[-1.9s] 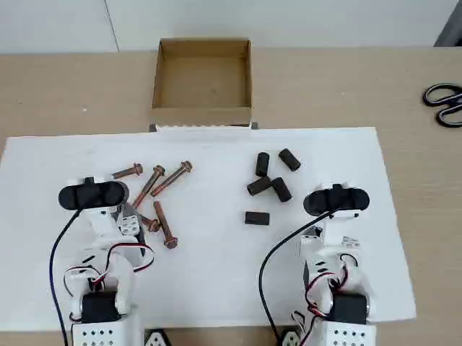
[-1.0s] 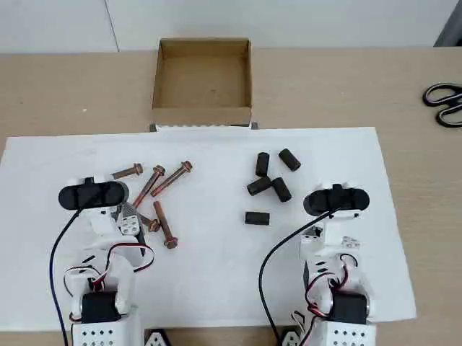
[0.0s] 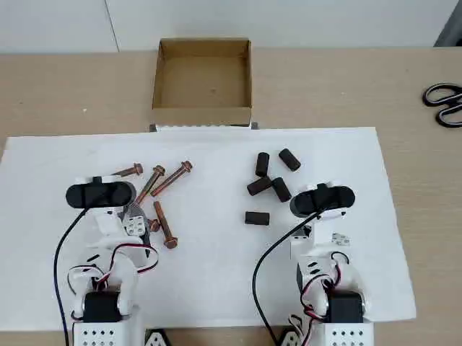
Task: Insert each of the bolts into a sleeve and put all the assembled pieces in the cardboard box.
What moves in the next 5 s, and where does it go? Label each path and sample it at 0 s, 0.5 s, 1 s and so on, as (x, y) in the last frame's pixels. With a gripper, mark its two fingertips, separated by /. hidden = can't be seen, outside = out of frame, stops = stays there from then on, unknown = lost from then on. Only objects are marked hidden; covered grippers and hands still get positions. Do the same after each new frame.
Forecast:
black cylindrical sleeve: (289, 159) (289, 159) (289, 159) (289, 159) (289, 159) (289, 159) (289, 159) (291, 159) (290, 149) (317, 154) (332, 156)
left gripper: (124, 187)/(131, 185) (125, 180)/(132, 177) (129, 176)/(138, 174) (133, 172)/(143, 172) (131, 171)/(142, 171) (131, 172)/(142, 172) (133, 173)/(143, 173) (133, 174)/(143, 174) (130, 167)/(140, 168) (148, 161)/(163, 164) (165, 160)/(183, 165)
right gripper: (305, 192)/(313, 190) (314, 181)/(325, 179) (304, 169)/(316, 167) (293, 158)/(308, 154) (282, 156)/(304, 149) (281, 162)/(302, 151) (282, 162)/(298, 153) (284, 162)/(297, 155) (284, 151)/(297, 145) (310, 154)/(323, 150) (326, 156)/(339, 153)

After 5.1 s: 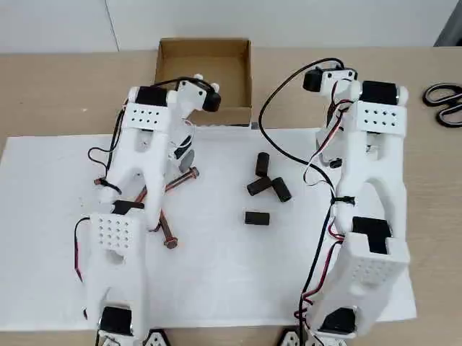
copper flange bolt: (177, 182) (175, 181) (175, 182) (175, 182) (175, 182) (178, 183) (180, 161) (176, 158) (170, 175) (177, 186) (188, 195)
left gripper: (167, 160)/(187, 166) (168, 157)/(188, 164) (173, 164)/(190, 174) (176, 166)/(190, 179) (178, 170)/(191, 183) (181, 173)/(190, 181) (180, 149)/(189, 154) (171, 144)/(181, 144) (158, 162)/(168, 157) (164, 174)/(174, 167) (175, 184)/(185, 176)
right gripper: (328, 156)/(341, 154) (328, 156)/(341, 154) (328, 156)/(341, 154) (328, 156)/(341, 154) (328, 156)/(341, 154) (320, 155)/(333, 152) (310, 161)/(324, 157) (288, 179)/(302, 173) (259, 202)/(271, 194) (241, 215)/(253, 206) (227, 225)/(238, 216)

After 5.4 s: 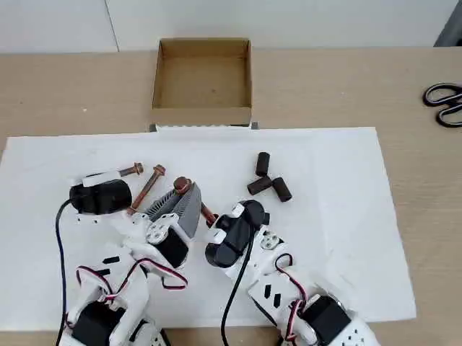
copper flange bolt: (196, 202) (209, 218) (227, 212) (244, 206) (261, 200) hidden (240, 74) hidden hidden hidden hidden
black cylindrical sleeve: (219, 228) (218, 228) (233, 220) (248, 212) (263, 204) hidden (240, 76) (233, 70) (227, 65) hidden hidden
left gripper: (183, 192)/(194, 184) (199, 212)/(210, 205) (185, 208)/(196, 204) (170, 205)/(182, 203) (156, 201)/(168, 201) (146, 192)/(156, 191) (147, 194)/(156, 195) stops
right gripper: (216, 234)/(227, 224) (214, 234)/(224, 225) (228, 225)/(239, 216) (242, 216)/(254, 208) (256, 207)/(269, 200) (264, 153)/(277, 147) (241, 93)/(254, 88) (228, 75)/(241, 70) (226, 75)/(239, 71) (230, 90)/(245, 86) (235, 113)/(253, 110)

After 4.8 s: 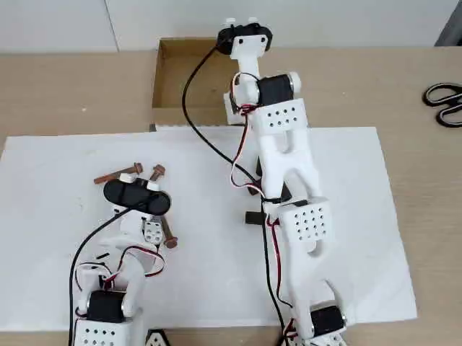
black cylindrical sleeve: (262, 164) (262, 164) (262, 164) (262, 164) (262, 164) (263, 162) (285, 147) (314, 163) (320, 164) (326, 164) (326, 164)
left gripper: (148, 195)/(157, 196) (148, 195)/(157, 196) (148, 195)/(157, 196) (148, 195)/(157, 196) (148, 195)/(157, 196) (148, 195)/(157, 196) (134, 182)/(144, 181) (136, 155)/(147, 159) (119, 155)/(130, 163) (106, 156)/(116, 168) (113, 158)/(120, 175)
right gripper: (232, 100)/(249, 97) (239, 132)/(259, 130) (244, 144)/(264, 141) (248, 156)/(269, 151) (252, 162)/(271, 158) (256, 159)/(270, 158) (278, 143)/(292, 143) (308, 158)/(321, 159) (314, 159)/(328, 161) (319, 159)/(333, 161) (319, 159)/(333, 161)

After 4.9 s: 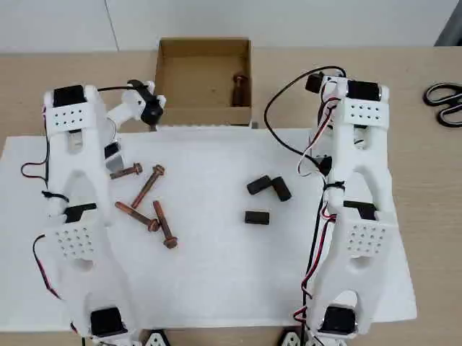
copper flange bolt: (119, 174) (119, 174) (120, 172) (121, 167) (120, 159) hidden (136, 163) (149, 178) (161, 193) (179, 190) (197, 197)
black cylindrical sleeve: (326, 164) (326, 164) (326, 164) (324, 164) (316, 164) (302, 171) hidden hidden (220, 225) (219, 223) (214, 230)
left gripper: (110, 156)/(118, 173) (123, 164)/(131, 182) (126, 163)/(132, 179) (127, 159)/(132, 166) (127, 150)/(132, 158) (131, 145)/(138, 151) (132, 144)/(142, 144) (141, 164)/(151, 161) (149, 183)/(160, 177) (168, 180)/(179, 172) (187, 187)/(199, 180)
right gripper: (319, 159)/(333, 161) (319, 159)/(333, 161) (319, 159)/(333, 161) (317, 159)/(331, 161) (309, 160)/(323, 160) (291, 172)/(306, 170) (276, 193)/(290, 188) (247, 213)/(259, 205) (218, 232)/(229, 223) (217, 231)/(228, 222) (212, 237)/(222, 228)

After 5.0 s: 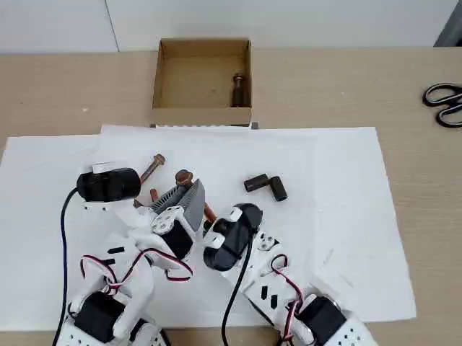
copper flange bolt: (197, 197) (200, 201) (210, 216) (217, 225) (222, 225) (230, 224) (253, 210) hidden (238, 76) hidden hidden
black cylindrical sleeve: (214, 230) (218, 225) hidden hidden hidden hidden hidden hidden (236, 76) (227, 66) hidden
left gripper: (187, 187)/(199, 180) (190, 191)/(201, 184) (200, 208)/(212, 201) (206, 219)/(218, 215) (193, 209)/(204, 208) (171, 193)/(182, 192) (152, 193)/(161, 193) (155, 199)/(165, 200) stops
right gripper: (212, 237)/(222, 228) (215, 233)/(226, 223) (214, 233)/(225, 224) (215, 233)/(226, 223) (219, 231)/(230, 222) (225, 229)/(236, 220) (250, 202)/(262, 193) (253, 141)/(266, 134) (230, 80)/(243, 75) (222, 72)/(235, 68) (220, 73)/(233, 68)

